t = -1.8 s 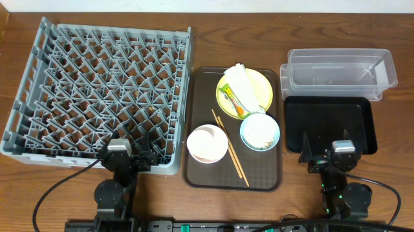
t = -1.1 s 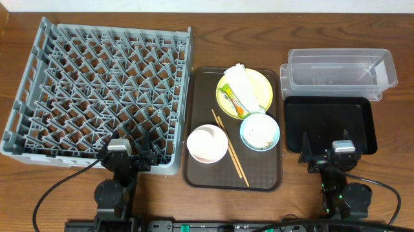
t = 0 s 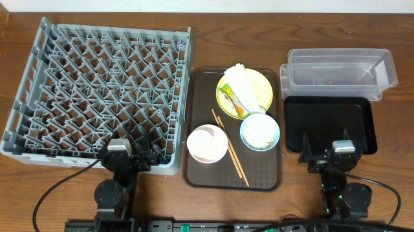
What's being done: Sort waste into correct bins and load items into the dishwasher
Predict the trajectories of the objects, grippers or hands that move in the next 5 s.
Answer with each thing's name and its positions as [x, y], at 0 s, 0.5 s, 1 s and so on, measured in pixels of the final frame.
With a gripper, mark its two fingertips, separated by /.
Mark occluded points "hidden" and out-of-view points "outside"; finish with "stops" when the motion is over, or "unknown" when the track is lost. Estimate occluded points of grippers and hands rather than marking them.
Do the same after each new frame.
green and orange snack wrapper: [233, 101] [233, 101] [233, 101] [233, 101] [233, 101] [233, 101] [233, 101] [236, 89] [260, 73] [310, 74] [326, 84]
robot's right gripper: [305, 133]/[342, 131] [307, 132]/[344, 131] [312, 129]/[349, 129] [304, 104]/[340, 102] [284, 84]/[316, 77] [235, 83]/[260, 71] [226, 104]/[242, 96] [234, 104]/[236, 103] [273, 59]/[273, 59] [323, 52]/[331, 62] [259, 55]/[280, 56]

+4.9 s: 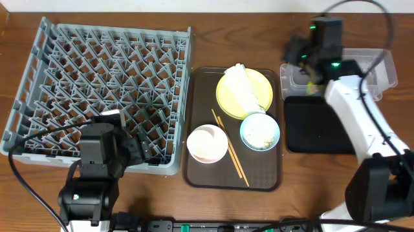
white paper napkin: [244, 88] [244, 88] [243, 89] [280, 70] [314, 68] [320, 76] stops
light blue bowl: [260, 132] [260, 132] [260, 132] [260, 132] [260, 132] [260, 132] [260, 132] [260, 132] [265, 124] [278, 112] [302, 108]
yellow plate: [245, 93] [245, 93] [245, 93] [245, 93] [245, 93] [245, 93] [245, 93] [245, 93] [240, 93] [234, 93] [234, 93]
robot's right gripper: [278, 46]/[298, 52] [234, 85]/[255, 79] [240, 94]/[248, 92] [267, 63]/[267, 63] [332, 51]/[338, 59] [299, 50]/[328, 62] [245, 110]/[262, 106] [233, 134]/[245, 130] [243, 133]/[243, 133] [261, 107]/[261, 107] [289, 102]/[289, 102]

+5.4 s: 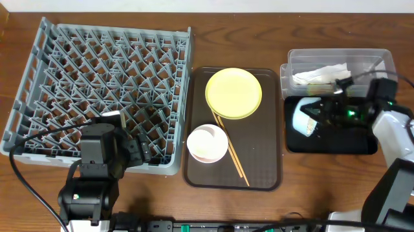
light blue bowl: [307, 116] [318, 112] [339, 113] [338, 107] [334, 106] [320, 103] [299, 91] [246, 84] [234, 86] [232, 90] [232, 90]
robot's right gripper: [302, 108]/[302, 108] [320, 104]/[320, 104] [346, 102]/[346, 102] [346, 100]/[346, 100] [343, 95]/[343, 95] [316, 108]/[316, 108] [284, 92]/[284, 92] [228, 92]/[228, 92] [218, 110]/[229, 101] [206, 113]/[220, 102] [210, 138]/[212, 136]

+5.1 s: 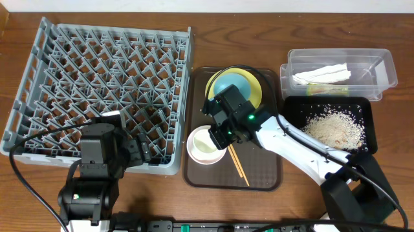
white cup: [205, 142] [207, 106] [201, 97] [200, 105] [200, 110] [198, 108] [192, 102] [181, 94] [168, 95] [149, 112] [135, 126]
robot's left gripper: [117, 136]/[146, 132] [136, 122]/[164, 123] [181, 95]/[196, 114] [189, 96]/[199, 122] [192, 100]/[200, 128] [193, 101]/[200, 129] [193, 102]/[199, 124] [189, 96]/[197, 116] [141, 103]/[159, 104] [117, 135]/[137, 129] [126, 139]/[144, 132]
robot's right gripper: [211, 136]/[212, 136] [229, 81]/[229, 81] [211, 89]/[211, 89] [208, 99]/[208, 98] [206, 96]/[206, 96] [205, 95]/[205, 95] [206, 98]/[205, 94] [226, 81]/[228, 74] [251, 83]/[264, 84] [269, 88]/[287, 85] [270, 88]/[289, 86]

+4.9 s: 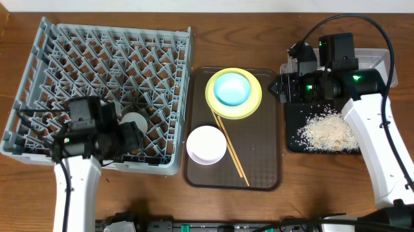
white cup: [134, 125] [142, 130] [145, 131] stops
pale pink bowl: [206, 145] [206, 145] [206, 145] [206, 145] [206, 144] [201, 129] [174, 86] [142, 76] [132, 85] [125, 97] [125, 97]
robot's left gripper: [124, 138]/[143, 132] [124, 131]/[151, 122] [151, 112]/[179, 110] [215, 127]/[240, 142] [220, 149]/[229, 155] [227, 143]/[228, 143] [185, 83]/[186, 84] [150, 70]/[151, 70] [128, 79]/[129, 76] [105, 102]/[113, 88] [105, 93]/[125, 82]
robot's right gripper: [270, 88]/[289, 86] [267, 89]/[292, 85] [269, 88]/[300, 86] [285, 88]/[319, 92] stops

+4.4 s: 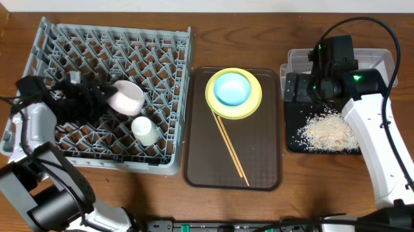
light blue bowl: [232, 90] [232, 90] [232, 90] hidden hidden hidden hidden [190, 52] [179, 56] [162, 63] [154, 67]
robot's left gripper: [108, 102]/[116, 88] [96, 98]/[111, 84] [163, 65]/[191, 68] [235, 76]/[257, 90] [242, 98]/[248, 102] [242, 101]/[245, 103] [242, 102]/[243, 103] [222, 59]/[223, 60] [173, 39]/[174, 39] [159, 49]/[160, 48] [135, 58]/[137, 47]
robot's right gripper: [286, 89]/[320, 93] [286, 89]/[320, 93] [307, 92]/[341, 101] [322, 93]/[355, 106] stops

